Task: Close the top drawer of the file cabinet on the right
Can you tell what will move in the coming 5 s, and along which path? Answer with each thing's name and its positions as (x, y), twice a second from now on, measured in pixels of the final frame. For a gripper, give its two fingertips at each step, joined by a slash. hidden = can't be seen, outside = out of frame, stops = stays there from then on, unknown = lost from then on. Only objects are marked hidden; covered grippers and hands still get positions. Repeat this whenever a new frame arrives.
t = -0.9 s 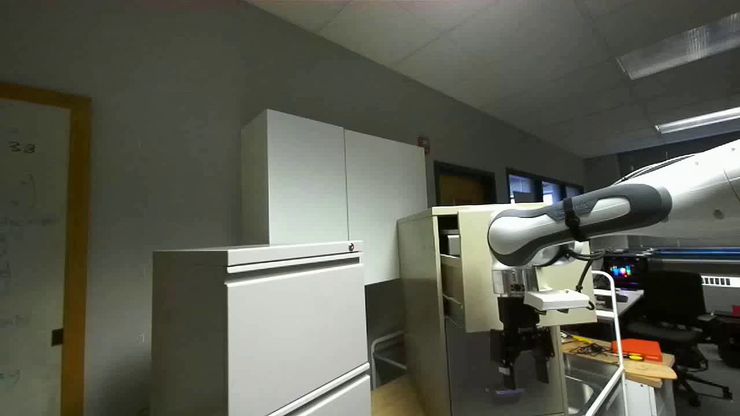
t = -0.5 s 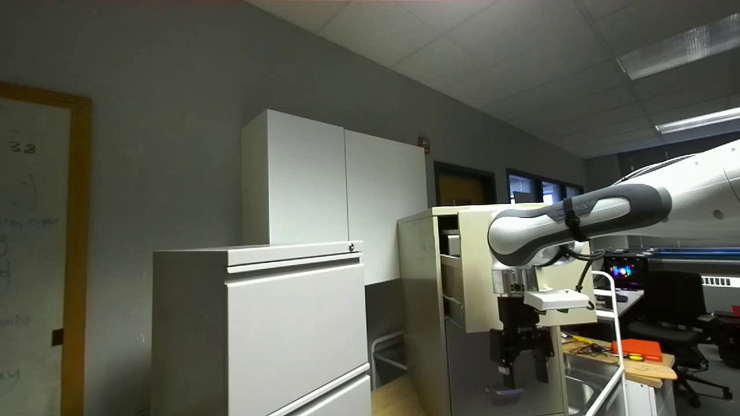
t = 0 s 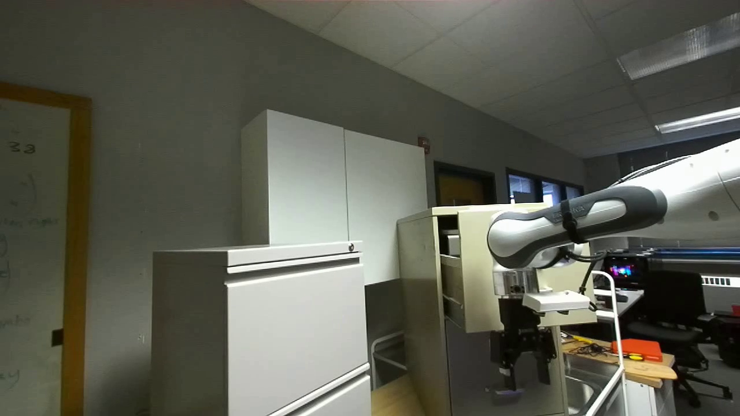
beige file cabinet drawer with label: (524, 267) (524, 267) (524, 267) (524, 267) (524, 267) (524, 267) (523, 267) (521, 267) (512, 265) (505, 264) (502, 263)
gripper: (544, 384)/(512, 389) (528, 369)/(511, 371) (519, 333)/(519, 333) (536, 305)/(536, 305) (560, 298)/(559, 298) (582, 281)/(582, 281) (564, 254)/(563, 254) (554, 251)/(554, 251) (543, 251)/(543, 250) (534, 250)/(534, 250) (532, 249)/(531, 249)

